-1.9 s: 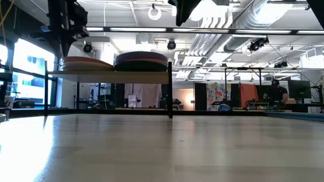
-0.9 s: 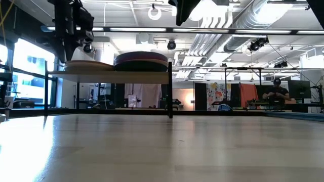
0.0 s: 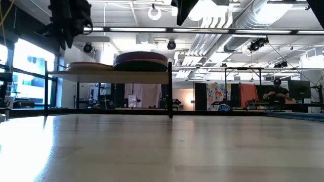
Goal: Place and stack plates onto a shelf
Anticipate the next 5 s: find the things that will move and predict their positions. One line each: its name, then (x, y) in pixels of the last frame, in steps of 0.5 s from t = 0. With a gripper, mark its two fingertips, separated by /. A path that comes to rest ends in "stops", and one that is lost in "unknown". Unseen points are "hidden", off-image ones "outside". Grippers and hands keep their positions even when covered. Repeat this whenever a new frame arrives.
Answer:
pale green plate: (1, 117) (1, 117) (1, 117) (1, 117) (1, 117) (1, 117) (1, 118) (10, 100) (48, 56) (97, 21) (108, 6)
robot's left gripper: (64, 50)/(68, 49) (37, 43)/(41, 40) (37, 52)/(37, 46) outside outside outside outside outside (17, 74)/(17, 74) (83, 38)/(83, 38) (86, 12)/(86, 12)
robot's right gripper: (183, 20)/(180, 24) (181, 10)/(181, 16) outside/(178, 4) outside/(180, 1) outside/(179, 2) outside/(179, 2) outside/(178, 2) (171, 2)/(175, 8) (170, 17)/(172, 21) (171, 28)/(171, 30) (171, 31)/(172, 33)

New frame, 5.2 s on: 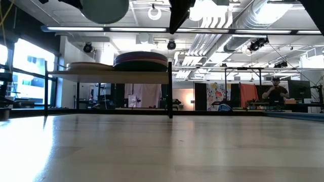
pale green plate: (104, 4) (106, 27) (101, 40) (95, 54) (94, 57) (92, 58) (93, 60) (95, 60) (97, 60) (100, 59) (101, 59)
peach plate: (91, 66) (91, 66) (91, 66) (91, 66) (91, 66) (91, 66) (91, 66) (93, 66) (96, 66) (98, 65) (99, 65)
cream plate: (91, 69) (91, 69) (91, 69) (91, 69) (91, 69) (91, 69) (91, 69) (93, 68) (96, 68) (98, 68) (99, 68)
wooden shelf with black legs: (110, 81) (110, 81) (110, 81) (110, 81) (110, 81) (110, 81) (110, 81) (113, 81) (117, 81) (120, 81) (122, 81)
stack of dark coloured plates: (141, 62) (141, 62) (141, 62) (141, 62) (141, 62) (141, 62) (141, 62) (144, 62) (147, 61) (151, 61) (152, 61)
robot's left gripper: (82, 8)/(82, 8) (85, 25)/(85, 25) (80, 36)/(80, 36) (74, 47)/(74, 47) (73, 49)/(74, 50) (72, 50)/(76, 51) (70, 55)/(75, 56) (71, 56)/(76, 57) (72, 56)/(77, 57) (76, 55)/(81, 55) (76, 52)/(81, 52)
robot's right gripper: (171, 31)/(172, 33) (171, 30)/(172, 33) (171, 30)/(171, 33) (171, 28)/(171, 30) (171, 26)/(171, 29) (171, 23)/(171, 27) stops

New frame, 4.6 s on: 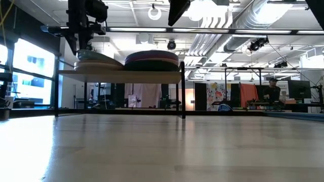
robot's left gripper: (76, 55)/(81, 55) (76, 52)/(81, 52) (78, 52)/(83, 52) (80, 52)/(86, 51) (84, 52)/(89, 51) (86, 50)/(91, 48) (88, 47)/(93, 45) (93, 46)/(98, 45) (95, 51)/(100, 50) (97, 59)/(101, 58) (97, 58)/(101, 58)
robot's right gripper: (171, 21)/(171, 25) (168, 20)/(168, 24) (127, 25)/(128, 26) (105, 34)/(107, 34) (100, 44)/(103, 44) (99, 40)/(102, 41) (102, 47)/(105, 47) (110, 54)/(112, 55) (114, 36)/(116, 37) (116, 34)/(118, 35) (116, 34)/(119, 35)

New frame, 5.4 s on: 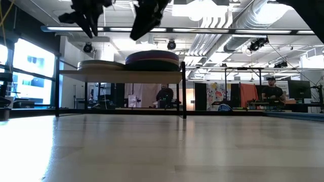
robot's left gripper: (93, 39)/(96, 38) (87, 26)/(89, 22) (94, 30)/(93, 26) (86, 57)/(85, 53) (81, 75)/(78, 72) (83, 75)/(81, 72) (74, 90)/(72, 87) (77, 80)/(75, 77) (79, 56)/(77, 52) (78, 47)/(76, 42) (78, 47)/(76, 42)
robot's right gripper: (131, 38)/(133, 40) (163, 35)/(165, 37) (200, 32)/(201, 36) (222, 52)/(223, 56) (230, 67)/(230, 72) (238, 67)/(237, 72) (250, 94)/(248, 97) (252, 95)/(250, 98) (248, 67)/(246, 71) (250, 44)/(247, 50) (250, 46)/(247, 51)

